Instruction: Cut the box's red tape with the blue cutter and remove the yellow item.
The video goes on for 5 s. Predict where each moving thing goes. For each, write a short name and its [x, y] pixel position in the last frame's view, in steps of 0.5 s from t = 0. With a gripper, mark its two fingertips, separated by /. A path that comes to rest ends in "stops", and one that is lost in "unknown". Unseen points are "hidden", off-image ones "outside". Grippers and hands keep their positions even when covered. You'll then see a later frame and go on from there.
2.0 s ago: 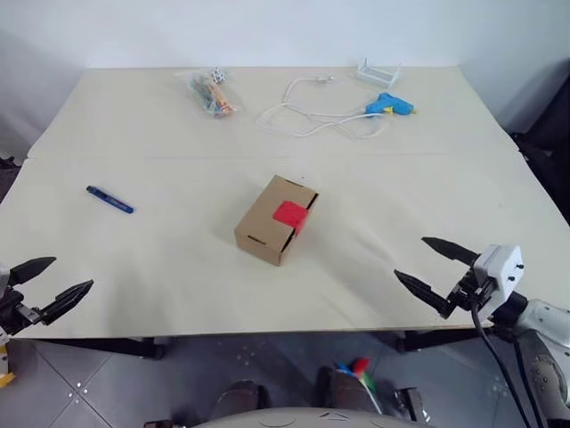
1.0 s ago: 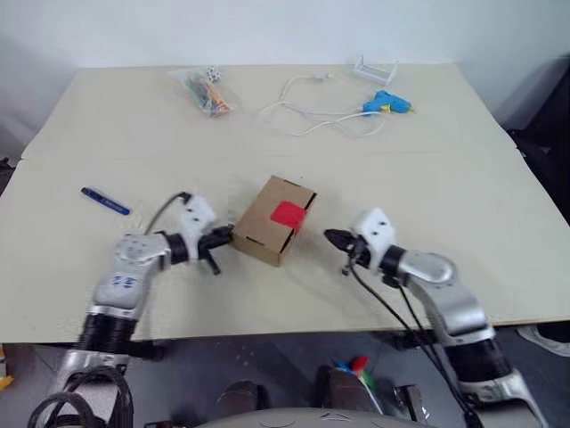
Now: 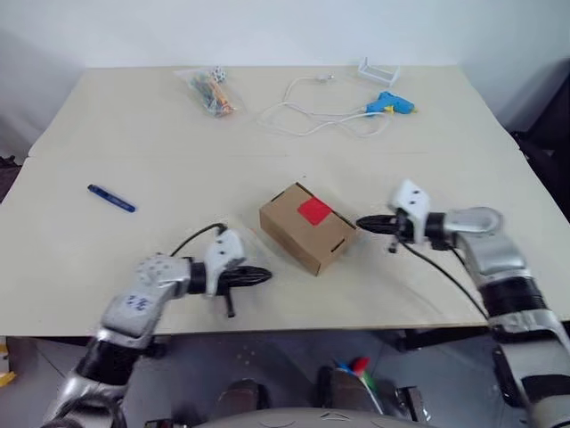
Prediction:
cardboard box with red tape: [308, 228] [305, 229] [317, 230] [316, 231] [322, 231] [323, 231] [322, 231] [318, 231] [315, 229] [325, 231] [325, 231]
blue cutter: [112, 198] [108, 200] [125, 193] hidden hidden hidden hidden [156, 193] [223, 269] [287, 289] [305, 308]
left gripper: [273, 274]/[271, 276] [32, 275]/[62, 277] [35, 259]/[82, 247] [113, 200]/[153, 188] [119, 192]/[159, 179] [129, 192]/[155, 181] [137, 188]/[145, 185] [153, 196]/[158, 195] [214, 266]/[212, 272] [279, 284]/[277, 290] [298, 305]/[297, 310]
right gripper: [356, 221]/[356, 224] [379, 218]/[369, 259] [385, 200]/[371, 250] [380, 185]/[364, 238] [379, 188]/[361, 240] [381, 185]/[360, 235] [381, 187]/[359, 236] [380, 194]/[360, 243] [383, 224]/[369, 275] [348, 301]/[342, 333] [327, 300]/[328, 304]

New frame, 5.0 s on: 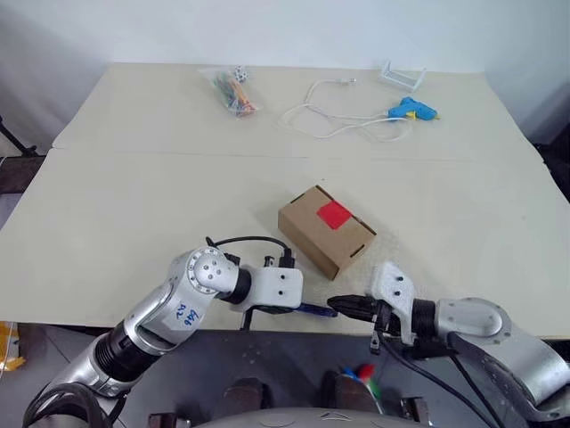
blue cutter: [305, 308] hidden hidden [307, 301] hidden hidden hidden [321, 284] [328, 276] stops
left gripper: [298, 305]/[297, 310] [300, 301]/[298, 306] [301, 299]/[299, 304] [301, 298]/[299, 303] [301, 298]/[299, 303] [301, 298]/[299, 303] [302, 289]/[300, 296] [307, 273]/[305, 283] [314, 265]/[312, 274] stops
right gripper: [327, 300]/[328, 304] [313, 303]/[313, 309] [307, 306]/[307, 310] [322, 306]/[323, 310] [316, 302]/[316, 306] [307, 297]/[307, 302] [333, 298]/[326, 305] [357, 291]/[344, 301] [331, 277]/[323, 283] [324, 272]/[319, 277] [322, 272]/[319, 276]

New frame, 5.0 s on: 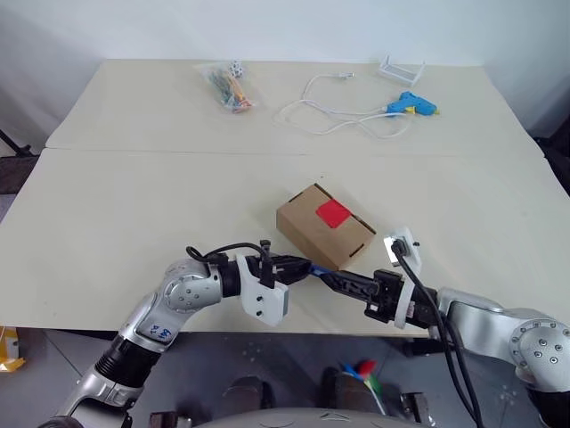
blue cutter: [327, 274] [326, 293] [440, 276] [434, 202] [383, 170] [365, 181] [362, 185] [358, 190] [357, 193] [361, 191] [361, 198]
left gripper: [313, 261]/[309, 272] [267, 277]/[267, 305] [234, 257]/[233, 266] [316, 210]/[315, 213] [318, 210]/[317, 212] [315, 210]/[314, 213] stops
right gripper: [322, 272]/[319, 276] [347, 298]/[344, 303] [465, 284]/[462, 289] [460, 202]/[455, 210] [401, 169]/[395, 176] [381, 180]/[376, 185] [378, 185]/[373, 190] [375, 189]/[370, 194] [374, 193]/[369, 198] [378, 190]/[373, 196] [377, 197]/[372, 202]

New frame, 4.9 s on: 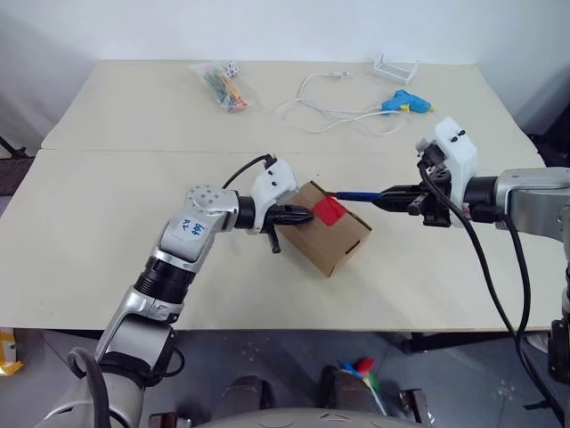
cardboard box with red tape: [323, 228] [323, 229] [324, 230] [326, 231] [319, 231] [318, 231] [318, 231] [313, 251] [309, 274] stops
blue cutter: [360, 197] [363, 200] [375, 218] [414, 206] [495, 206] [496, 237] [490, 244] stops
left gripper: [315, 214]/[314, 217] [315, 216]/[314, 218] [315, 216]/[314, 219] [314, 217]/[313, 219] [282, 205]/[281, 208] [240, 239]/[239, 242] [274, 249]/[273, 252] [281, 265]/[280, 267] [277, 283]/[276, 285] [259, 269]/[258, 271] [315, 249]/[313, 253]
right gripper: [377, 196]/[371, 202] [380, 200]/[375, 205] [392, 217]/[386, 223] [437, 207]/[432, 213] [517, 213]/[509, 219] [520, 227]/[503, 235] [391, 226]/[388, 230] [351, 258]/[351, 262] [343, 296]/[343, 300] [368, 274]/[363, 280] [355, 264]/[339, 278]

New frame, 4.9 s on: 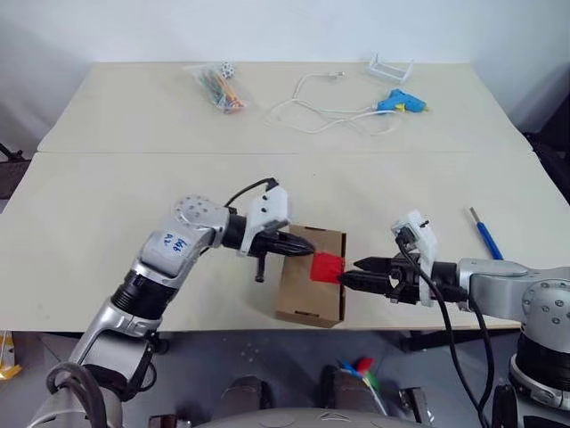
cardboard box with red tape: [312, 276] [312, 276] [313, 276] [318, 278] [321, 279] [321, 279] [322, 278] [324, 277] [353, 266] [387, 250] [385, 250]
left gripper: [315, 248]/[313, 251] [315, 256]/[313, 259] [315, 259]/[313, 262] [315, 259]/[313, 263] [315, 260]/[313, 263] [314, 260]/[313, 264] [315, 260]/[313, 264] [315, 260]/[313, 264] [331, 251]/[330, 255] [349, 237]/[348, 241] [343, 243]/[342, 246]
right gripper: [354, 263]/[338, 278] [360, 268]/[343, 279] [362, 263]/[344, 277] [371, 263]/[356, 284] [381, 271]/[373, 285] [380, 275]/[379, 276] [367, 276]/[364, 278] [354, 277]/[350, 280] [375, 262]/[372, 264] [410, 238]/[406, 242] [400, 235]/[397, 238]

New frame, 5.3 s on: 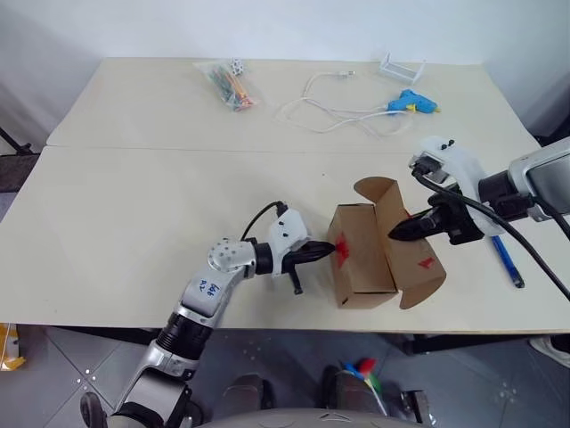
cardboard box with red tape: [381, 249] [380, 248] [380, 246] [380, 244] [376, 245] [378, 244] [380, 243] [373, 242] [392, 242] [380, 249] [369, 251]
yellow and white egg-shaped toy: hidden hidden hidden hidden hidden hidden hidden hidden [355, 256] [340, 261] [327, 258]
left gripper: [336, 246]/[335, 249] [336, 251]/[335, 254] [339, 258]/[338, 260] [342, 264]/[341, 267] [324, 254]/[323, 257] [337, 238]/[336, 241] [377, 246]/[376, 249] [369, 243]/[368, 246] [343, 261]/[341, 263] [309, 266]/[308, 271] [297, 251]/[301, 262]
right gripper: [392, 232]/[388, 235] [389, 229]/[386, 232] [387, 224]/[383, 228] [385, 220]/[381, 224] [381, 220]/[378, 224] [383, 219]/[379, 223] [385, 218]/[382, 222] [380, 221]/[377, 225] [424, 218]/[421, 222] [420, 228]/[417, 231] [402, 242]/[399, 244]

